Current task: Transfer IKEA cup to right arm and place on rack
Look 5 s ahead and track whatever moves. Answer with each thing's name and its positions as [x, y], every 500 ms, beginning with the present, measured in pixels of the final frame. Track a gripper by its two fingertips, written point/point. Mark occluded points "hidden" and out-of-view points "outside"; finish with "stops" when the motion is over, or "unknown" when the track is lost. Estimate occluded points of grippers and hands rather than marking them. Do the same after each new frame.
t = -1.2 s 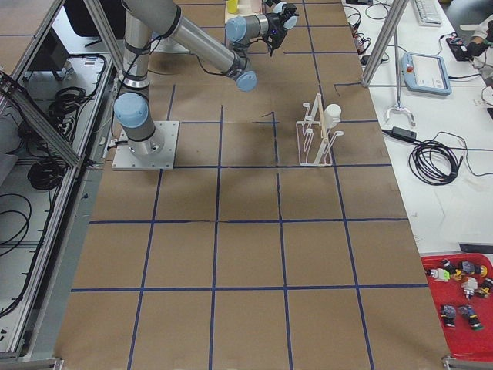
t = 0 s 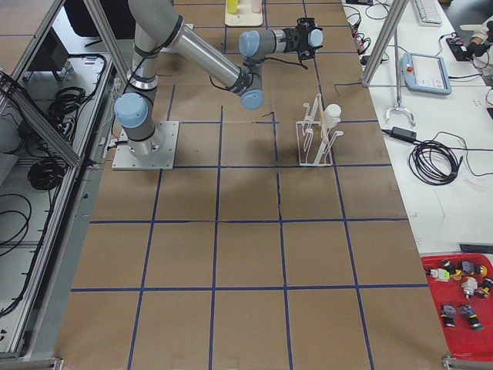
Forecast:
light blue cup: [314, 38] [326, 65] [338, 93] [344, 108] [347, 117] [347, 123] [344, 128] [339, 138] [336, 141] stops
robot's right gripper: [323, 30]/[323, 46] [336, 52]/[338, 66] [350, 89]/[351, 102] [361, 106]/[362, 119] [361, 114]/[362, 127] [360, 118]/[361, 131] [356, 121]/[357, 133] [356, 121]/[356, 134] [354, 118]/[354, 137] [356, 112]/[357, 131] [354, 104]/[354, 124]

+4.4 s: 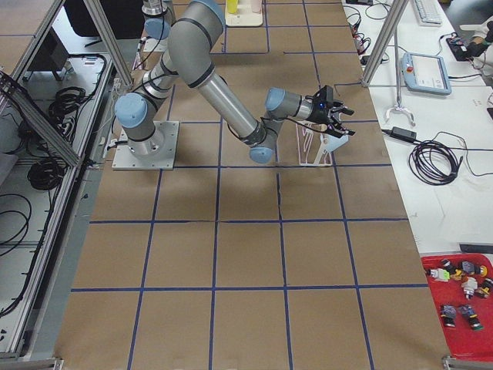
robot's right gripper: [355, 114]/[356, 133] [355, 107]/[356, 127] [344, 87]/[344, 106] [316, 63]/[318, 82] [279, 64]/[277, 83] [262, 49]/[261, 67] [258, 48]/[257, 63] [259, 50]/[258, 64] stops

